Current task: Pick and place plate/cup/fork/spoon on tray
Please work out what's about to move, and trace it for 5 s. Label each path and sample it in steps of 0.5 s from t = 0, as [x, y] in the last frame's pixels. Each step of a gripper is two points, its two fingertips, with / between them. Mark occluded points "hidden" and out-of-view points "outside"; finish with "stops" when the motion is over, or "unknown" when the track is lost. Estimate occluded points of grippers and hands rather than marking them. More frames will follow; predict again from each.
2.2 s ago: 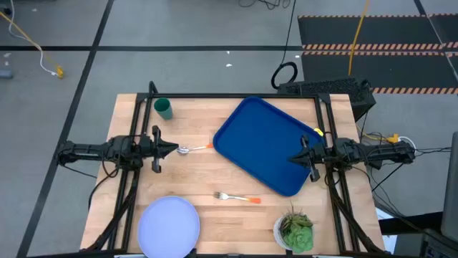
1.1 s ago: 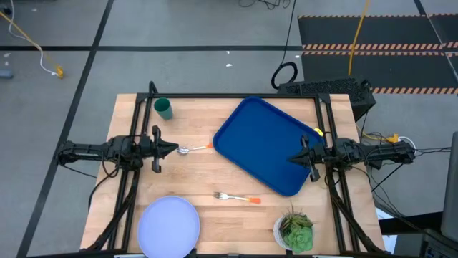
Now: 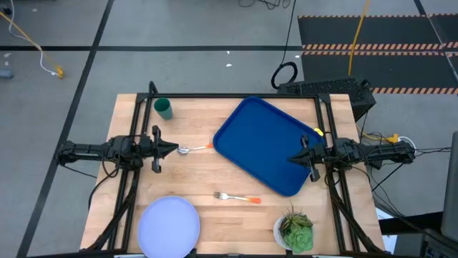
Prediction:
robot's left gripper: [179, 146]/[179, 147] [179, 146]/[179, 147] [178, 145]/[178, 146] [155, 117]/[156, 118] [155, 140]/[155, 142] [174, 149]/[174, 150] [211, 129]/[211, 132] [224, 120]/[225, 132] [225, 136]/[223, 145] [222, 148]/[217, 158] [226, 147]/[222, 157]

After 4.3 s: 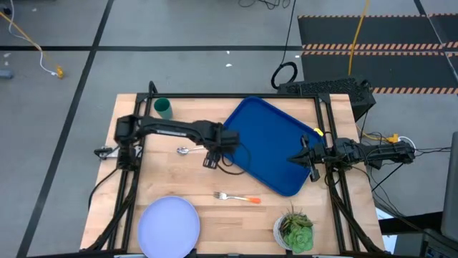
fork with orange handle: [237, 198] [237, 198] [237, 198] [237, 198] [237, 198] [237, 198] [237, 196] [240, 189] [246, 183] [251, 165] [250, 138]
robot's left gripper: [220, 145]/[217, 154] [224, 148]/[219, 158] [231, 156]/[228, 165] [229, 180]/[227, 190] [234, 186]/[234, 196] [234, 189]/[234, 200] [234, 189]/[233, 196] [233, 193]/[233, 193] [241, 179]/[241, 180] [249, 156]/[248, 157] [247, 133]/[247, 134]

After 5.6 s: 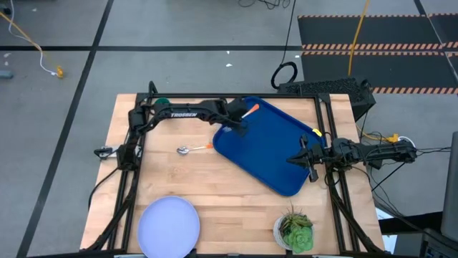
fork with orange handle: [241, 118] [240, 120] [240, 122] [239, 123] [240, 125] [241, 127] [241, 127] [240, 126] stops
robot's left gripper: [238, 121]/[238, 121] [237, 124]/[238, 124] [237, 125]/[237, 125] [237, 125]/[237, 125] [237, 126]/[238, 128] [236, 126]/[238, 127] [238, 129]/[240, 132] [239, 129]/[240, 132] [241, 127]/[243, 129] [237, 123]/[238, 126] [238, 123]/[239, 126]

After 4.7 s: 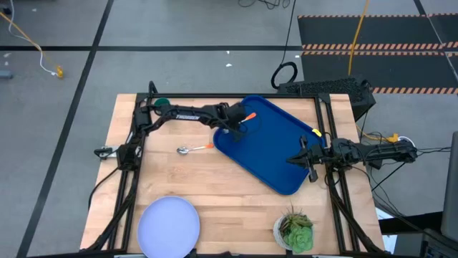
robot's left gripper: [236, 121]/[238, 124] [237, 120]/[239, 126] [236, 121]/[239, 127] [234, 123]/[237, 126] [234, 125]/[237, 128] stops

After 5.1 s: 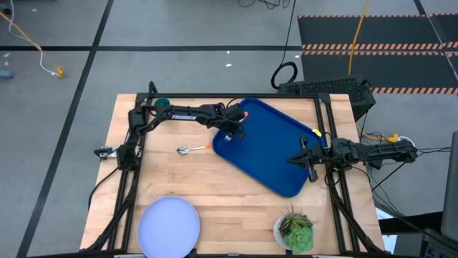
robot's left gripper: [233, 127]/[235, 129] [215, 134]/[217, 138] [210, 147]/[211, 150] [211, 150]/[212, 154] [201, 147]/[202, 151] [197, 144]/[200, 152] [192, 143]/[195, 152] [196, 143]/[199, 152] [197, 146]/[200, 154] [195, 144]/[197, 153] [190, 144]/[192, 152]
robot's right gripper: [285, 162]/[285, 162] [285, 162]/[285, 162] [285, 162]/[285, 162] [285, 162]/[285, 162] [285, 162]/[285, 162] [285, 162]/[285, 162] [285, 162]/[285, 162] [285, 162]/[285, 162] [287, 159]/[287, 159] [286, 151]/[286, 151] [286, 153]/[286, 153]

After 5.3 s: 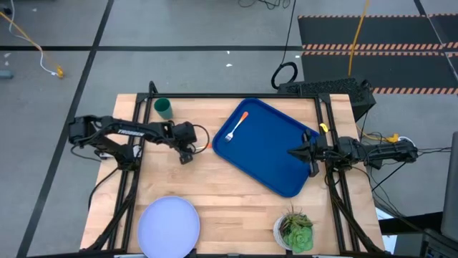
spoon with orange handle: [195, 148] [195, 148] [203, 142] [215, 135] [235, 132] [245, 133] stops
robot's left gripper: [190, 146]/[192, 154] [191, 153]/[191, 154] [191, 152]/[192, 152] [213, 137]/[213, 137] [237, 133]/[237, 133] [244, 135]/[244, 135] [244, 137]/[244, 137] [243, 134]/[243, 134] [243, 136]/[243, 136] [241, 133]/[243, 134] [241, 132]/[243, 133]
robot's right gripper: [286, 153]/[286, 153] [285, 151]/[285, 151] [286, 149]/[286, 149] [287, 145]/[287, 145] [287, 146]/[287, 146] [289, 152]/[288, 143] [267, 157]/[266, 146] stops

